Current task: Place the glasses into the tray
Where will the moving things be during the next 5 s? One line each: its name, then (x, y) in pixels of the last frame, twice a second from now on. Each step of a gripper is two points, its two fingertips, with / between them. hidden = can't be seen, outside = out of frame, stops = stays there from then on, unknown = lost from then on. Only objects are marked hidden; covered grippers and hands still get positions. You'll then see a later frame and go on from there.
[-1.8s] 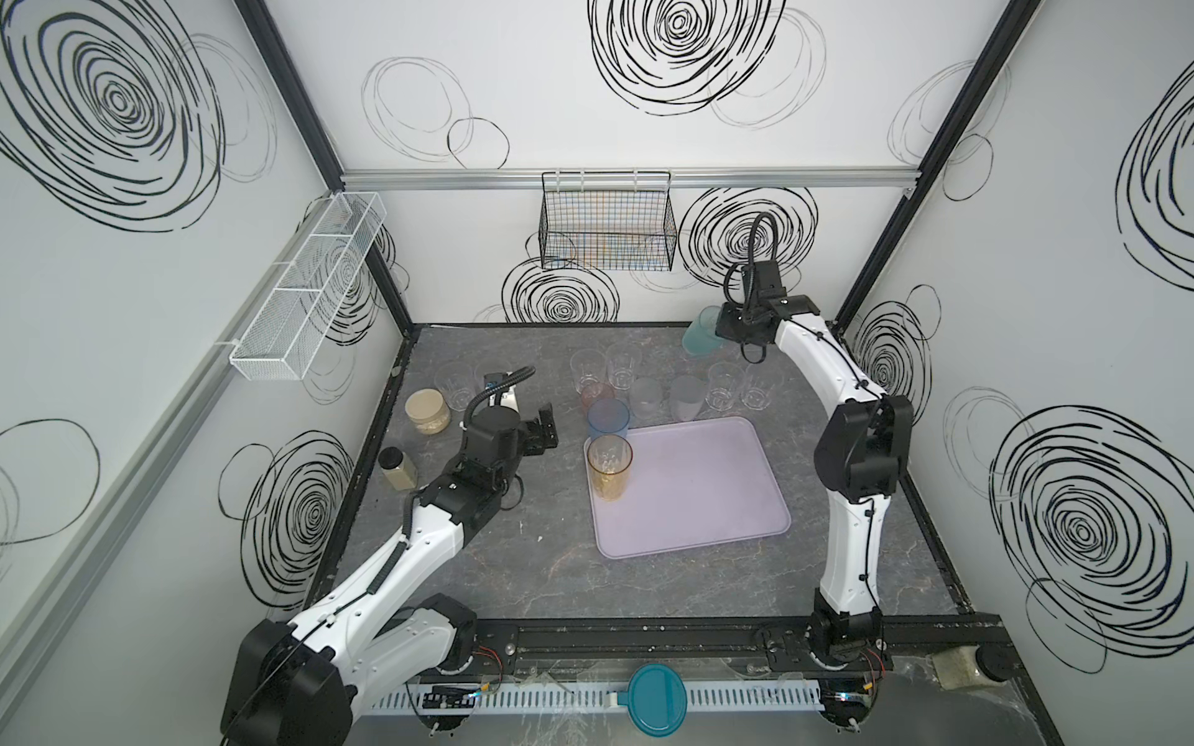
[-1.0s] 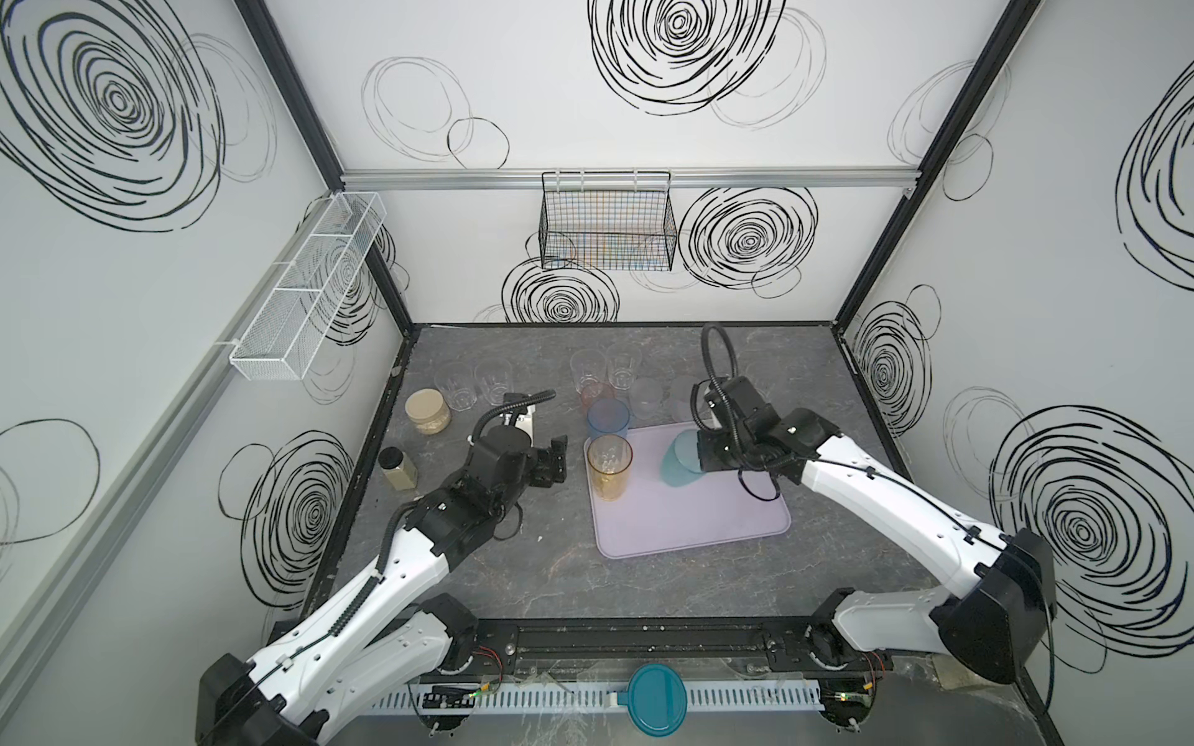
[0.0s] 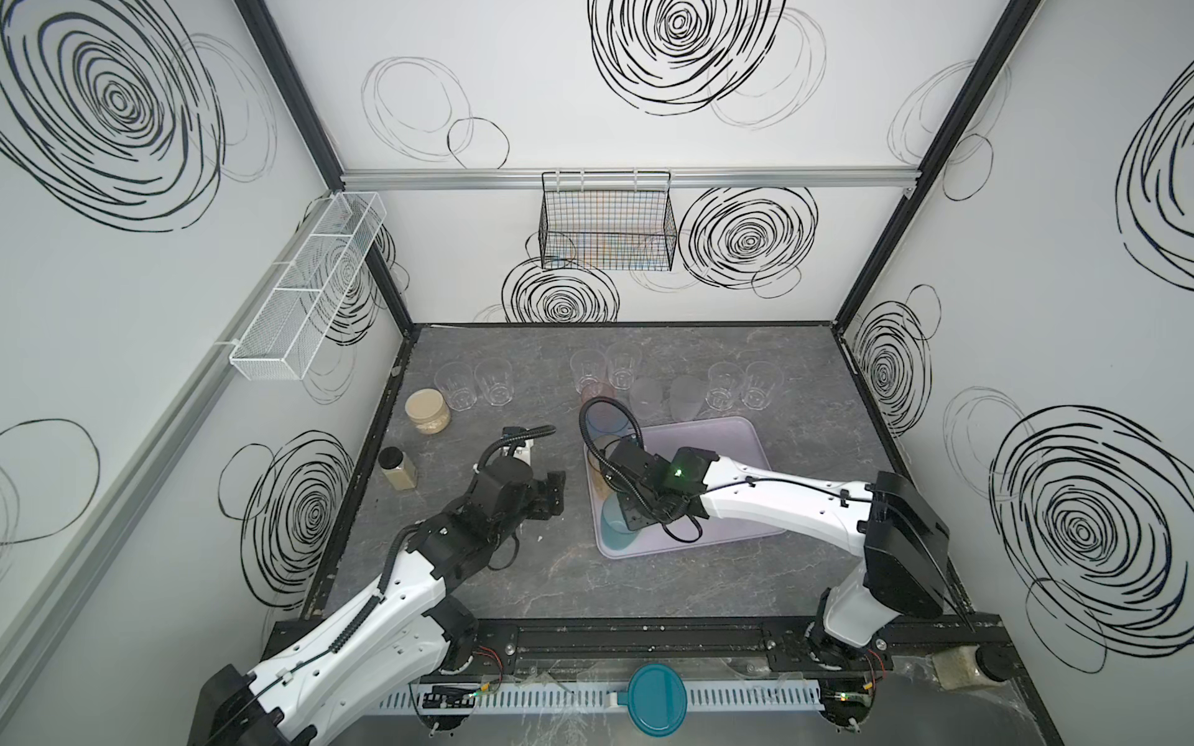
robot's left gripper: (526, 474)/(564, 475) (526, 475)/(564, 476) (522, 444)/(561, 444) (524, 406)/(565, 408) (544, 411)/(585, 417) (544, 417)/(585, 424) (540, 415)/(582, 422) (544, 401)/(585, 408) (591, 379)/(629, 392) (608, 383)/(644, 400) (638, 387)/(674, 411)
robot's right gripper: (636, 513)/(638, 512) (625, 514)/(638, 510) (631, 434)/(653, 432) (699, 355)/(717, 360) (704, 374)/(723, 379) (692, 384)/(709, 387) (730, 364)/(748, 368) (734, 375)/(750, 380) (736, 380)/(742, 382) (737, 380)/(750, 384) (783, 382)/(799, 390)

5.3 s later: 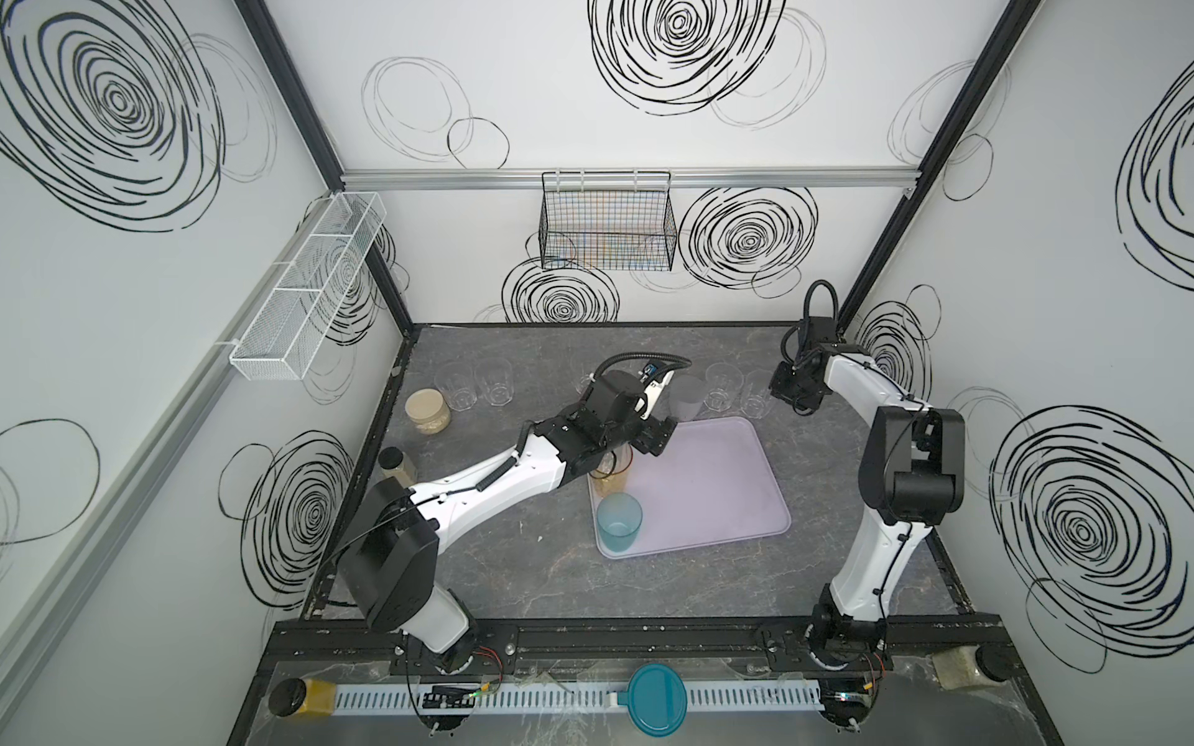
clear glass: (756, 388) (756, 380) (740, 383) (701, 405) (663, 426) (648, 433) (650, 432) (651, 431) hidden hidden hidden
robot's left gripper: (641, 396)/(676, 421) (634, 391)/(670, 416) (555, 368)/(597, 379) (550, 400)/(590, 409) (559, 409)/(599, 420) (560, 409)/(600, 420) (558, 409)/(598, 420) (624, 404)/(662, 429) (655, 424)/(690, 453) (655, 423)/(690, 452) (638, 396)/(677, 425)
robot's right gripper: (773, 392)/(785, 399) (790, 388)/(792, 389) (741, 380)/(743, 381) (682, 420)/(684, 420) (664, 432)/(666, 432) (663, 425)/(665, 425) (664, 415)/(677, 414) (751, 367)/(767, 374) (738, 379)/(751, 386) (735, 389)/(738, 391) (761, 376)/(763, 377)

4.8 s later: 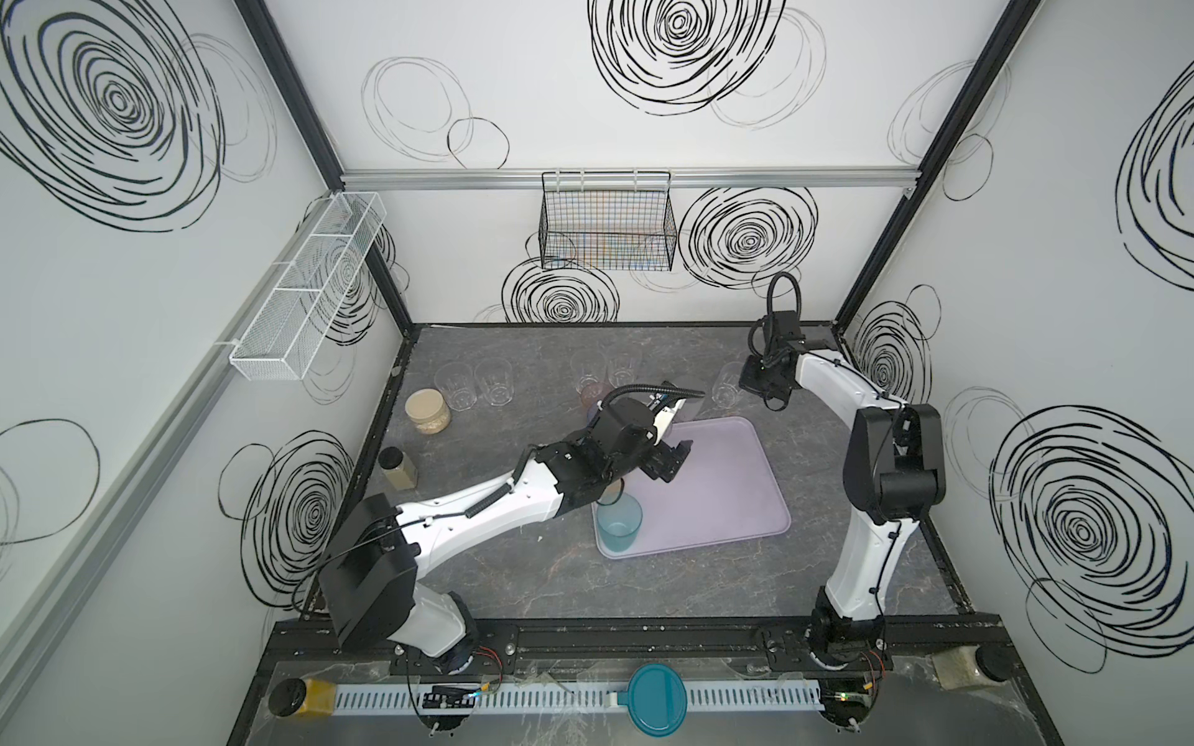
clear glass: (728, 386) (741, 405) (707, 447) (674, 478) (662, 479) (659, 472) stops
robot's left gripper: (654, 414)/(690, 443) (589, 379)/(632, 398) (558, 398)/(600, 412) (553, 408)/(595, 420) (546, 421)/(588, 431) (548, 422)/(590, 433) (549, 423)/(590, 434) (549, 423)/(590, 434) (522, 404)/(565, 410) (526, 404)/(566, 406) (538, 422)/(575, 422)
robot's right gripper: (746, 387)/(749, 388) (761, 405)/(764, 405) (725, 449)/(728, 449) (695, 472)/(698, 471) (678, 479)/(680, 478) (673, 464)/(675, 464) (671, 464)/(673, 464) (669, 465)/(676, 464) (669, 421)/(687, 421) (698, 375)/(716, 378) (656, 356)/(674, 359)

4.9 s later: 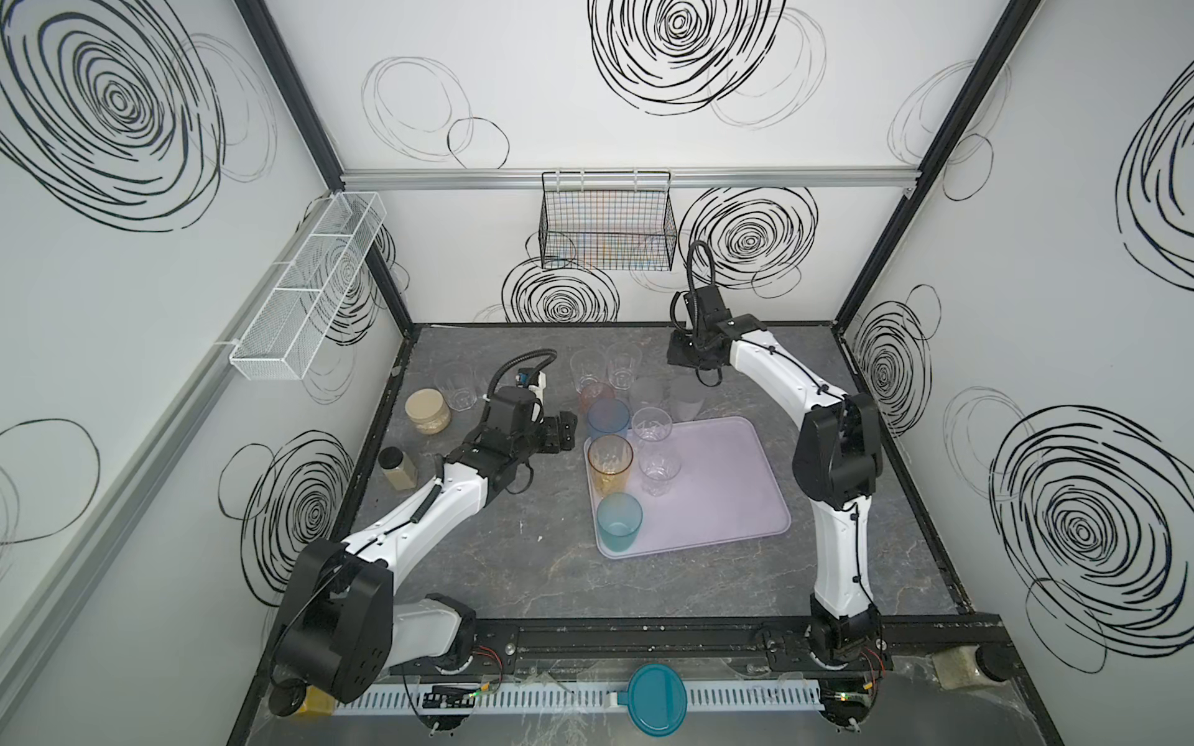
clear glass: (621, 373) (621, 373) (623, 369) (636, 352) (692, 366) (727, 424) (688, 498) (665, 518) stops
robot's left gripper: (538, 419)/(575, 419) (536, 422)/(573, 421) (533, 421)/(570, 420) (533, 421)/(570, 419) (537, 402)/(578, 404) (610, 416)/(652, 439) (583, 417)/(626, 433) (558, 416)/(602, 427) (548, 415)/(591, 423) (538, 413)/(581, 419) (521, 426)/(559, 424)
robot's right gripper: (667, 355)/(684, 358) (635, 359)/(651, 362) (635, 356)/(641, 357) (650, 340)/(652, 341) (694, 341)/(697, 342) (754, 423)/(757, 424) (707, 489)/(711, 489) (683, 509)/(686, 509) (678, 506)/(687, 506) (680, 475)/(699, 476) (668, 381)/(685, 383)

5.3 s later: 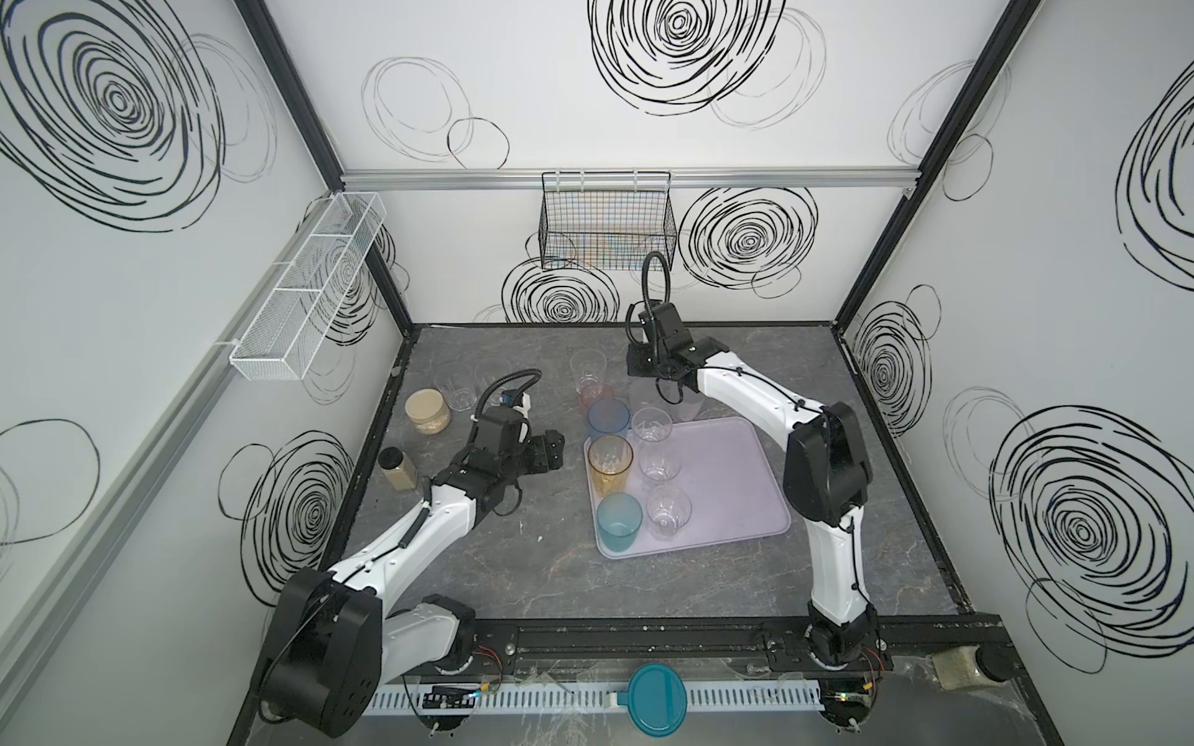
clear glass: (588, 375) (588, 375) (588, 375) (588, 368) (599, 342) (660, 347) (710, 379) (709, 435) (696, 433) stops
robot's left gripper: (527, 444)/(562, 439) (529, 441)/(564, 434) (529, 447)/(564, 440) (529, 448)/(564, 440) (525, 442)/(560, 435) (544, 395)/(585, 395) (631, 431)/(673, 457) (634, 437)/(675, 463) (599, 428)/(642, 447) (581, 423)/(623, 437) (521, 406)/(561, 403)
robot's right gripper: (627, 360)/(643, 360) (598, 356)/(616, 355) (600, 360)/(609, 359) (604, 357)/(608, 357) (613, 324)/(616, 324) (662, 325)/(665, 325) (740, 381)/(743, 382) (732, 426)/(735, 427) (718, 424)/(721, 424) (706, 417)/(710, 417) (699, 408)/(717, 410)

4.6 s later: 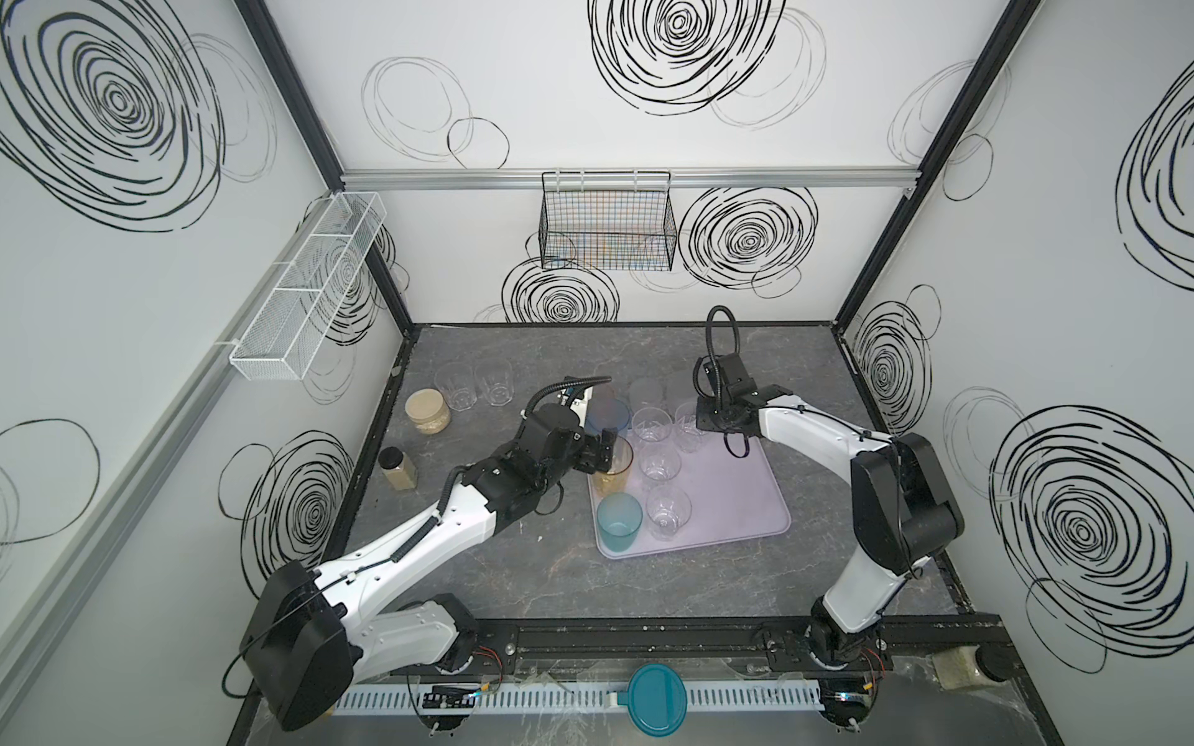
clear glass: (496, 388) hidden (496, 388) (496, 388) (498, 388) (500, 389) (502, 389) (504, 388) (521, 396) (537, 412) (636, 397)
robot's left gripper: (575, 420)/(617, 432) (506, 402)/(545, 395) (481, 385)/(507, 373) (474, 386)/(499, 374) (474, 386)/(499, 375) (478, 387)/(492, 381) (482, 388)/(487, 385) (486, 392)/(488, 391) (508, 411)/(510, 411) (514, 415)/(516, 415) (608, 390)/(610, 391)
robot's right gripper: (705, 417)/(711, 417) (697, 403)/(716, 404) (690, 418)/(709, 419) (690, 421)/(710, 422) (691, 425)/(710, 425) (692, 426)/(712, 426) (694, 426)/(713, 426) (694, 425)/(714, 426) (671, 415)/(691, 414) (647, 406)/(667, 403) (711, 397)/(731, 400)

